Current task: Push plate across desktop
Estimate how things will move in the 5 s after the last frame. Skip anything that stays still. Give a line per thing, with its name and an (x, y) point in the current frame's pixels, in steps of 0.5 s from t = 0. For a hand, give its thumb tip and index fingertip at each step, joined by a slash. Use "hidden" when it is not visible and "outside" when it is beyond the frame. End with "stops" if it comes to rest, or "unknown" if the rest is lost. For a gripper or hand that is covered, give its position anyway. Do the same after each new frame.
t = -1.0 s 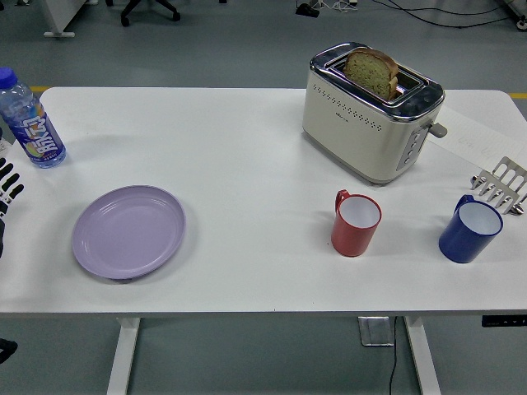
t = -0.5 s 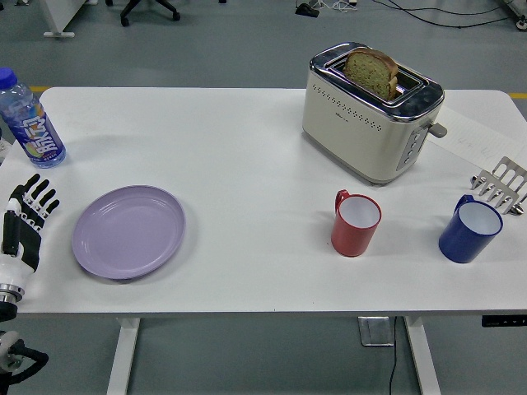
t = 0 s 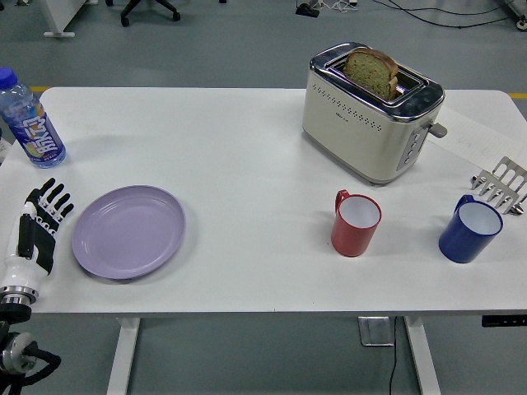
purple plate: (128, 232) (128, 232) (145, 231) (162, 232) (181, 234) (204, 237) (221, 239) (231, 241) (242, 242) (251, 243) (255, 243)
black and white robot hand: (36, 190)/(54, 179) (53, 188)/(70, 178) (74, 186)/(92, 176) (94, 185)/(113, 175) (114, 183)/(135, 174) (138, 182)/(159, 174) (156, 181)/(177, 172) (166, 180)/(188, 171) (176, 182)/(199, 174) (186, 183)/(209, 175) (162, 174)/(185, 166)

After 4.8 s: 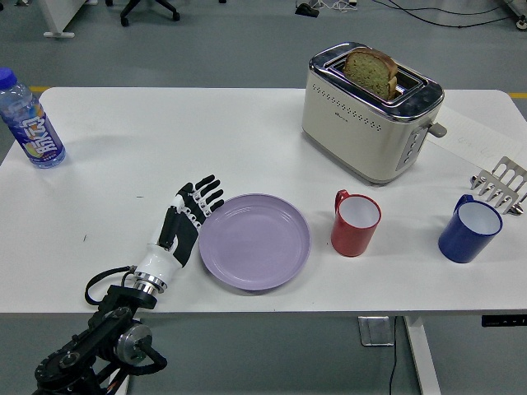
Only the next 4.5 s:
black and white robot hand: (190, 184)/(213, 177) (119, 159)/(142, 151) (68, 119)/(102, 114) (44, 62)/(89, 55) (86, 8)/(142, 0) (163, 0)/(223, 0) (210, 0)/(269, 0) (186, 0)/(236, 0) (177, 0)/(221, 0) (198, 0)/(232, 0)

